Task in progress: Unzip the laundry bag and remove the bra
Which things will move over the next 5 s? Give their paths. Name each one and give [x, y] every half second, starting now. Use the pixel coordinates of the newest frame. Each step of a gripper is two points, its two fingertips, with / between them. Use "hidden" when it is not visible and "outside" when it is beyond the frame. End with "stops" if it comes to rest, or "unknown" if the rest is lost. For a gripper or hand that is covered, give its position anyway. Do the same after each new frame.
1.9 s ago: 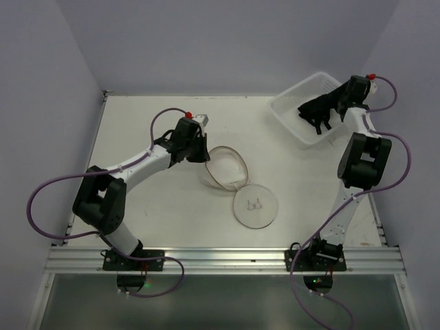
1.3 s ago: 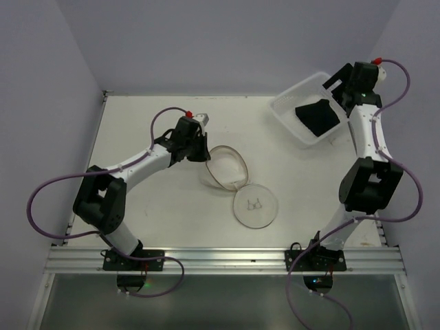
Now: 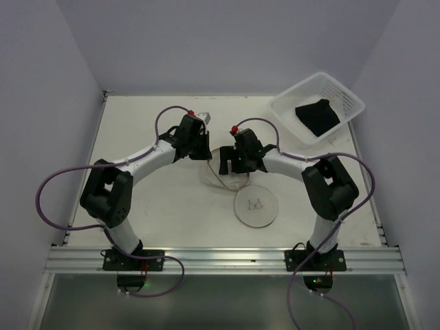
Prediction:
round mesh laundry bag: [239, 187] [236, 184] [233, 181] [234, 188] [236, 195] [236, 195] [236, 196] [236, 197] [232, 187] [232, 179] [230, 178]
white bra: [225, 170] [224, 164] [223, 157] [238, 132] [274, 86] [306, 100] [301, 122] stops
robot's left gripper: [211, 157]/[211, 157] [211, 158]/[211, 158] [211, 154]/[211, 154] [219, 152]/[219, 152] [217, 161]/[217, 161] [217, 162]/[217, 162] [213, 164]/[213, 164] [212, 167]/[212, 167] [207, 161]/[207, 161] [200, 174]/[200, 174] [193, 165]/[204, 160]
robot's right gripper: [220, 172]/[238, 170] [228, 168]/[228, 168] [230, 161]/[230, 161] [229, 148]/[230, 148] [272, 97]/[273, 97] [313, 95]/[313, 95] [299, 108]/[316, 119] [261, 124]/[280, 129] [233, 202]/[247, 201] [242, 171]/[259, 175] [264, 169]/[280, 175]

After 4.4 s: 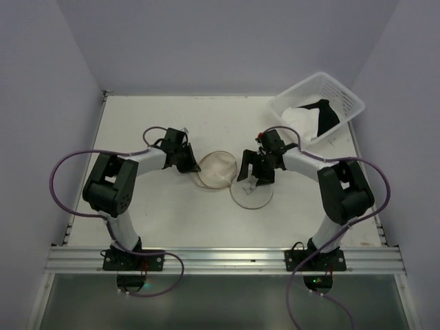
robot's left gripper: [200, 170]/[200, 170] [194, 169]/[205, 164] [188, 165]/[200, 161] [182, 168]/[191, 165] [190, 169]/[192, 169] [218, 171]/[219, 171] [220, 172]/[221, 172] [217, 175]/[218, 175] [199, 176]/[207, 174] [177, 164]/[195, 158] [138, 128]/[164, 121]
robot's right gripper: [238, 180]/[255, 183] [258, 167]/[275, 172] [265, 179]/[275, 183] [265, 186]/[266, 187] [271, 168]/[271, 168] [258, 154]/[258, 154] [230, 160]/[230, 160] [218, 172]/[223, 174] [211, 163]/[223, 169] [230, 130]/[249, 133] [319, 129]/[347, 135]

